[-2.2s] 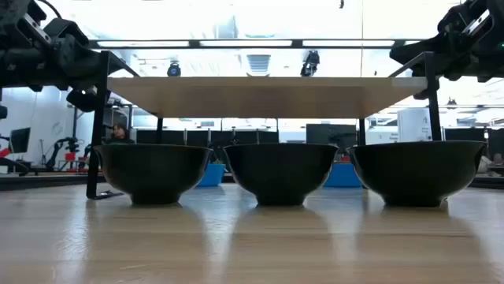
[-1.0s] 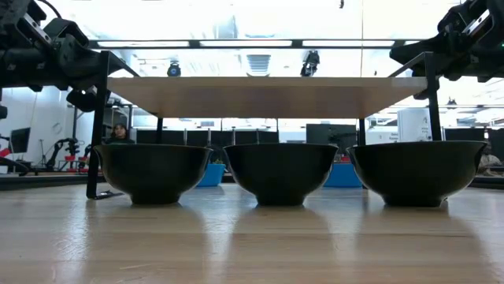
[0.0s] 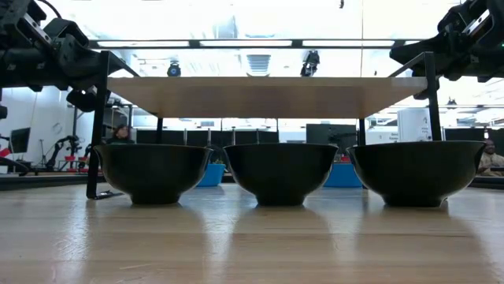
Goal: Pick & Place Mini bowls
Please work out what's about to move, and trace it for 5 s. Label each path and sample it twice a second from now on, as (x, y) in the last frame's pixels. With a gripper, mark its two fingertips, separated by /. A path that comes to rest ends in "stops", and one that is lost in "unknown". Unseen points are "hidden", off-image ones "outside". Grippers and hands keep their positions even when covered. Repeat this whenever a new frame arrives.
right gripper: (391, 53)/(396, 58) (391, 53)/(396, 58) (411, 54)/(408, 54) (431, 54)/(420, 51) (457, 16)/(438, 2) outside outside (502, 77)/(499, 76) (447, 58)/(436, 62) (441, 131)/(426, 129) (429, 157)/(420, 155)

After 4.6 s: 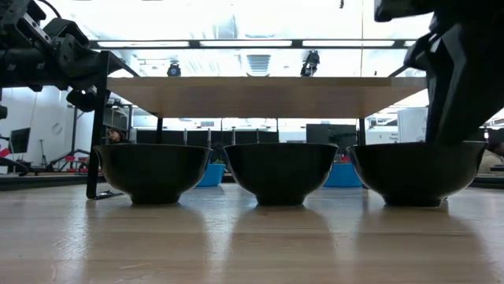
dark glossy bowl: (417, 173) (415, 173) (413, 148) (371, 66) (338, 8) (342, 45) (347, 66) (344, 67) (341, 66) stops
right gripper: (445, 147)/(430, 147) (425, 159)/(417, 157) (420, 126)/(414, 126) outside outside (337, 30)/(336, 34) (341, 57)/(339, 59) (336, 54)/(334, 55) (324, 38)/(319, 35) (315, 25)/(307, 19) outside

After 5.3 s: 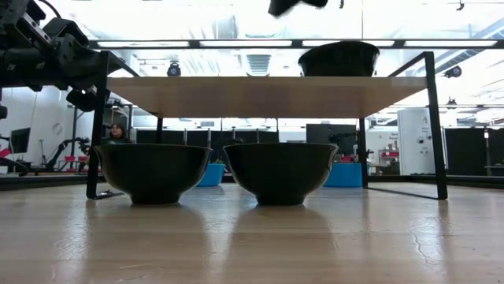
dark glossy bowl: (280, 174) (280, 174) (280, 174) (280, 174) (284, 169) (287, 130) (276, 8) (310, 2) (307, 12) (309, 13) (344, 10)
right gripper: (276, 16)/(271, 12) (280, 110)/(273, 106) (280, 122)/(274, 119) (286, 142)/(281, 138) (295, 157)/(292, 152) (298, 150)/(295, 146) outside outside outside outside outside

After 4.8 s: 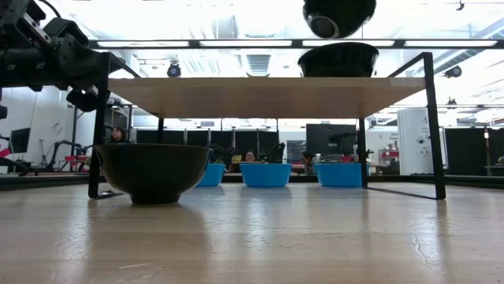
dark glossy bowl: (339, 6) (351, 15) (343, 33) (337, 33) (340, 47) (338, 52) (339, 54) (339, 57) stops
right gripper: outside (361, 0)/(357, 0) (356, 22)/(350, 24) (354, 22)/(348, 24) (359, 36)/(353, 37) (355, 39)/(344, 37) (347, 24)/(337, 28) (343, 28)/(334, 31) outside outside outside

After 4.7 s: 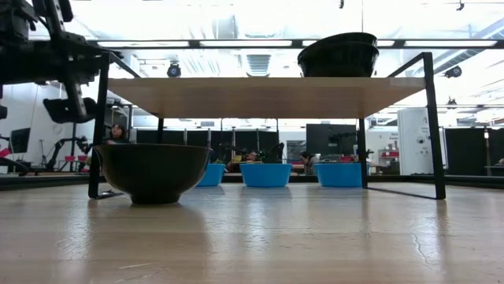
dark glossy bowl: (154, 173) (154, 173) (154, 173) (154, 173) (154, 173) (154, 173) (154, 173) (154, 173) (154, 173) (154, 173) (159, 158)
left gripper: (121, 55)/(117, 58) outside outside outside outside outside outside outside (133, 79)/(139, 79) (112, 129)/(124, 130) (120, 162)/(129, 159)

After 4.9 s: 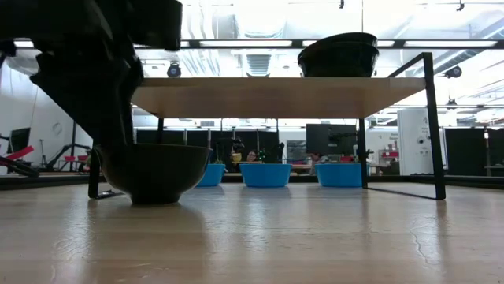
dark glossy bowl: (154, 173) (182, 98) (211, 23) hidden hidden hidden hidden hidden hidden hidden hidden

